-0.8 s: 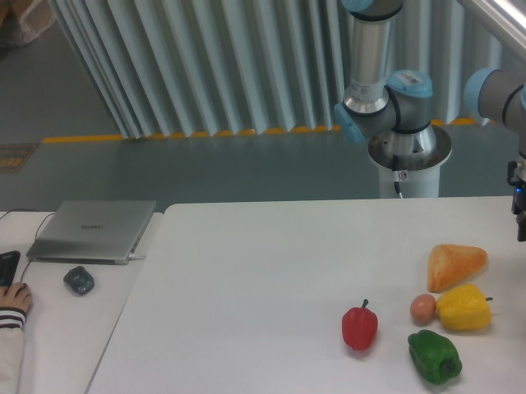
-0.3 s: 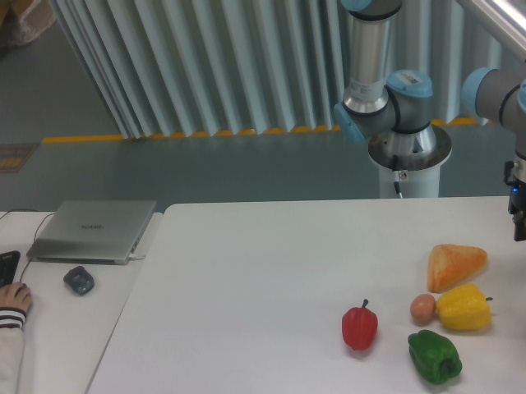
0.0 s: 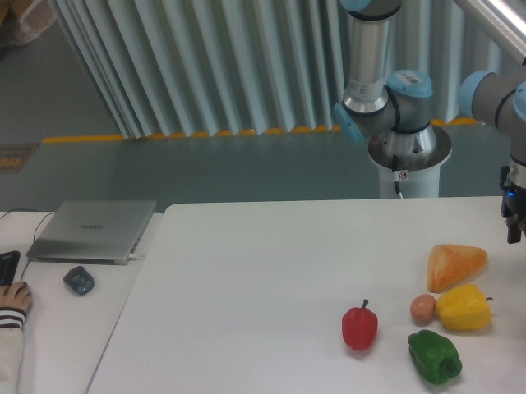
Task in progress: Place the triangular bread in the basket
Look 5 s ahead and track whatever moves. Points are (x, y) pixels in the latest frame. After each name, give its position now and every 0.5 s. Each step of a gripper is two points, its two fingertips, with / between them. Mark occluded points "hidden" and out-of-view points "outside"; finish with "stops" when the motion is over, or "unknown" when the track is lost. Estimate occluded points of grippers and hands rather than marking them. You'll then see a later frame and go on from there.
triangular bread: (455, 266) (455, 266) (455, 266) (455, 266) (455, 266) (455, 266) (456, 269) (462, 265) (473, 256) (501, 252) hidden
gripper: outside/(517, 243) outside/(500, 248) (514, 286)/(481, 256) (502, 279)/(474, 248) (484, 275)/(461, 243) (472, 276)/(453, 248) (468, 277)/(454, 253) (468, 263)/(465, 257) (475, 253)/(471, 248) (510, 249)/(506, 244) outside

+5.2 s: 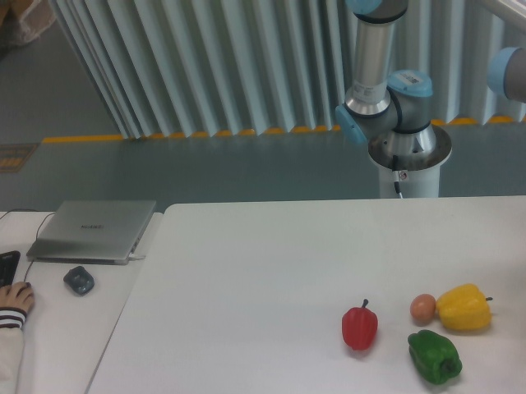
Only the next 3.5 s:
gripper: outside outside outside outside outside outside outside outside/(500, 238)

